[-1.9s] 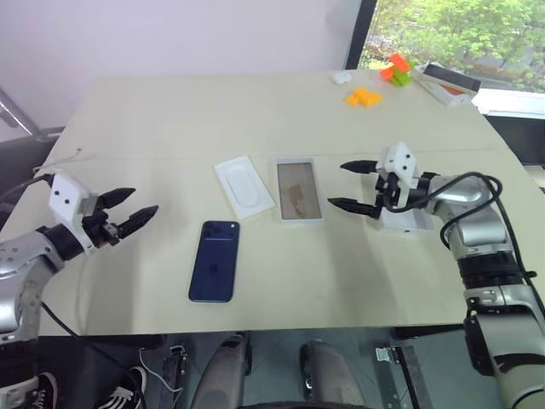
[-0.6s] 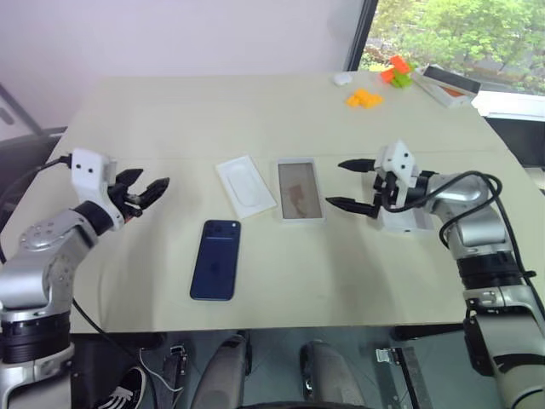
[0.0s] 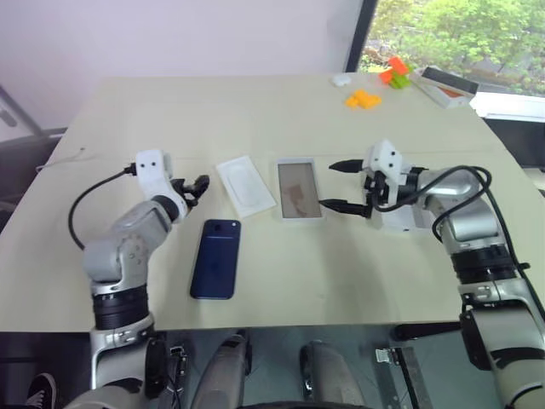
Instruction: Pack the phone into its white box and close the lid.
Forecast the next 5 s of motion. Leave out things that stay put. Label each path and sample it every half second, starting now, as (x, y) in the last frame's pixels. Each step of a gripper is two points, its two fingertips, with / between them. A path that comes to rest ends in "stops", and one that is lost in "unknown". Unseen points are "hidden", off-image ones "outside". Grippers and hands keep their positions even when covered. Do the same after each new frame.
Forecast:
white insert tray: (245, 187) (245, 187) (245, 187) (248, 187) (252, 187) (269, 186) (286, 186) (293, 187) (299, 187) (302, 187) (300, 184)
left gripper: (209, 176)/(186, 181) (228, 181)/(212, 191) (242, 179)/(228, 194) (236, 184)/(230, 192) (238, 184)/(234, 189) (255, 183)/(252, 187) (272, 181)/(269, 186) (279, 182)/(277, 186) (286, 181)/(283, 185) (290, 181)/(287, 185) (306, 171)/(287, 179)
right gripper: (318, 201)/(328, 167) (313, 201)/(324, 166) (313, 200)/(324, 166) (313, 199)/(324, 164) (316, 199)/(327, 164) (331, 199)/(342, 165) (347, 200)/(357, 165) (345, 200)/(356, 165) (341, 198)/(354, 163) (339, 196)/(353, 161) (337, 195)/(350, 160)

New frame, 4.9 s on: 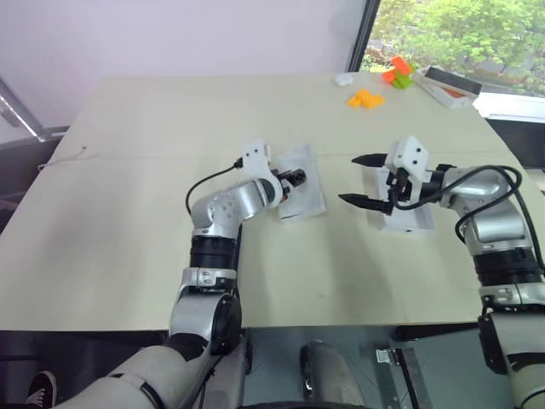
left gripper: (305, 173)/(287, 182) (309, 162)/(290, 168) (284, 175)/(261, 168) (258, 187)/(233, 168) (255, 184)/(229, 165) (254, 182)/(227, 163) (254, 182)/(228, 163) (252, 187)/(226, 168) (236, 196)/(209, 180) (208, 214)/(183, 206) (188, 240)/(168, 241)
right gripper: (337, 195)/(351, 160) (335, 195)/(348, 160) (313, 191)/(321, 173) (292, 187)/(295, 185) (290, 199)/(292, 196) (294, 191)/(296, 189) (293, 196)/(296, 194) (295, 188)/(298, 186) (290, 183)/(296, 168) (274, 208)/(283, 179) (259, 236)/(264, 226)

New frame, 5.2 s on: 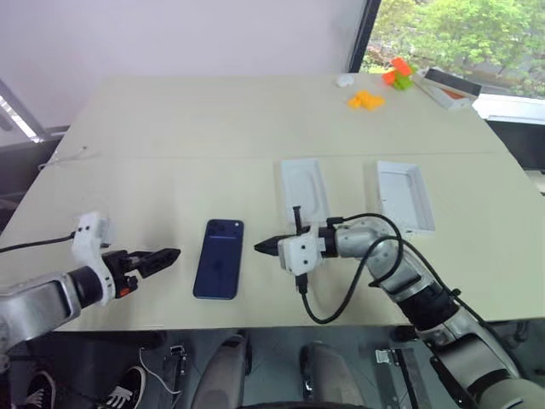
dark blue phone: (215, 260) (215, 260) (214, 260) (211, 261) (208, 260) (206, 259) (204, 260) (203, 259) (201, 260) stops
left gripper: (181, 251)/(162, 255) (194, 249)/(175, 257) (208, 247)/(189, 259) (217, 249)/(194, 262) (215, 248)/(193, 261) (215, 246)/(192, 261) (213, 248)/(191, 261) (213, 247)/(191, 261) (213, 249)/(190, 262) (210, 251)/(188, 263) (208, 252)/(188, 264)
right gripper: (254, 248)/(256, 245) (245, 255)/(247, 252) (236, 262)/(239, 259) (232, 261)/(235, 259) (229, 261)/(232, 258) (227, 260)/(229, 257) (226, 260)/(228, 257) (224, 260)/(227, 258) (223, 261)/(225, 258) stops

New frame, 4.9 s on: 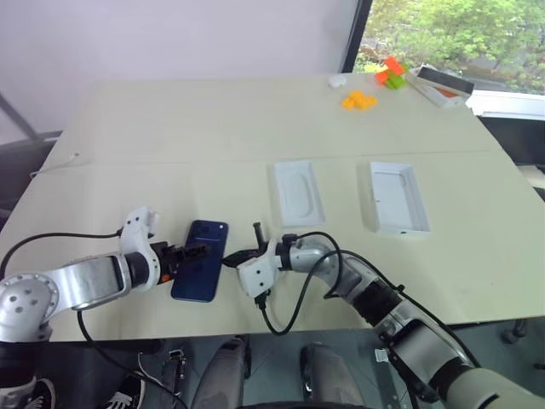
white insert tray: (300, 189) (300, 189) (300, 189) (300, 189) (300, 189) (300, 189) (300, 189) (299, 190) (299, 191) (298, 192) (291, 203)
white box base: (300, 192) (300, 192) (300, 192) (300, 192) (300, 192) (300, 192) (300, 192) (299, 192) (299, 193) (298, 193) (291, 205)
dark blue phone: (199, 261) (198, 266) (193, 269) (190, 271) (192, 265) (194, 265) (207, 233) (218, 218) (221, 219) (223, 220) (217, 212)
left gripper: (209, 249)/(187, 262) (207, 265)/(189, 272) (216, 269)/(195, 275) (213, 270)/(193, 276) (200, 268)/(191, 273) (199, 270)/(194, 274) (212, 237)/(207, 242) (223, 221)/(219, 227) (226, 222)/(222, 228) (229, 222)/(225, 228) (223, 214)/(219, 220)
right gripper: (221, 262)/(223, 259) (219, 263)/(221, 261) (212, 267)/(214, 264) (210, 268)/(213, 266) (213, 268)/(216, 265) (219, 263)/(221, 260) (242, 238)/(249, 210) (267, 227)/(275, 192) (282, 227)/(286, 203) (297, 227)/(297, 213) (290, 240)/(291, 228)

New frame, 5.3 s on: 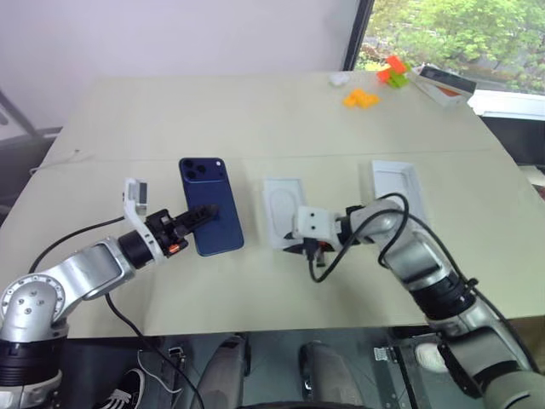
white insert tray: (286, 212) (274, 217) (276, 219) (279, 219) (278, 219) (276, 220) stops
white box base: (286, 214) (274, 219) (276, 221) (279, 222) (278, 222) (276, 222) stops
dark blue phone: (211, 206) (212, 205) (220, 206) (249, 207) (261, 212) (273, 217) (274, 218) stops
left gripper: (217, 208)/(214, 214) (219, 206)/(215, 212) (227, 207)/(222, 213) (252, 209)/(248, 214) (263, 214)/(258, 218) (274, 219)/(269, 222) (277, 219)/(269, 223) (278, 216)/(263, 222) (269, 213)/(252, 218) (254, 204)/(241, 212) (254, 203)/(248, 215)
right gripper: (282, 250)/(284, 237) (266, 265)/(270, 242) (275, 256)/(281, 218) (293, 216)/(298, 179) (295, 220)/(300, 183) (296, 223)/(303, 187) (297, 223)/(303, 186) (296, 221)/(303, 184) (294, 221)/(300, 185) (290, 213)/(296, 186) (283, 210)/(286, 202)

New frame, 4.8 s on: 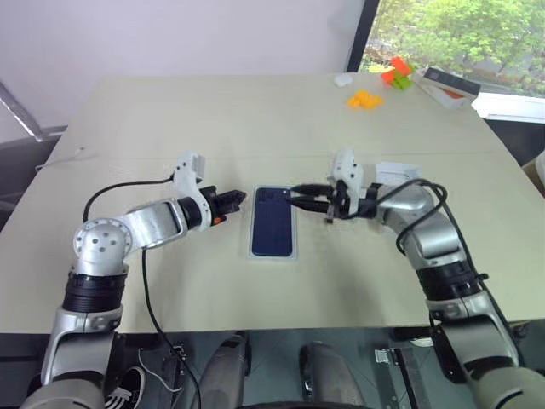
white insert tray: (272, 221) (272, 221) (272, 221) (272, 221) (272, 221) (286, 222) (324, 223) (342, 225) (345, 225) (340, 223) (338, 222)
white box base: (272, 222) (272, 222) (272, 222) (272, 222) (272, 222) (286, 224) (324, 225) (342, 227) (345, 227) (340, 224) (338, 223)
dark blue phone: (272, 222) (272, 222) (272, 222) (272, 222) (272, 222) (286, 223) (324, 223) (342, 226) (345, 225) (340, 223) (338, 222)
left gripper: (246, 194)/(239, 207) (265, 216)/(261, 227) (254, 203)/(241, 211) (244, 197)/(225, 195) (242, 217)/(236, 219) (264, 220)/(261, 223) (299, 222)/(295, 226) (318, 224)/(314, 228) (320, 223)/(317, 227) (282, 206)/(270, 199) (248, 221)/(228, 199)
right gripper: (285, 200)/(290, 189) (278, 225)/(281, 222) (288, 209)/(296, 196) (294, 207)/(307, 184) (301, 217)/(305, 211) (310, 225)/(313, 222) (345, 220)/(347, 216) (364, 222)/(365, 219) (366, 222)/(368, 219) (353, 196)/(365, 180) (353, 186)/(356, 176)

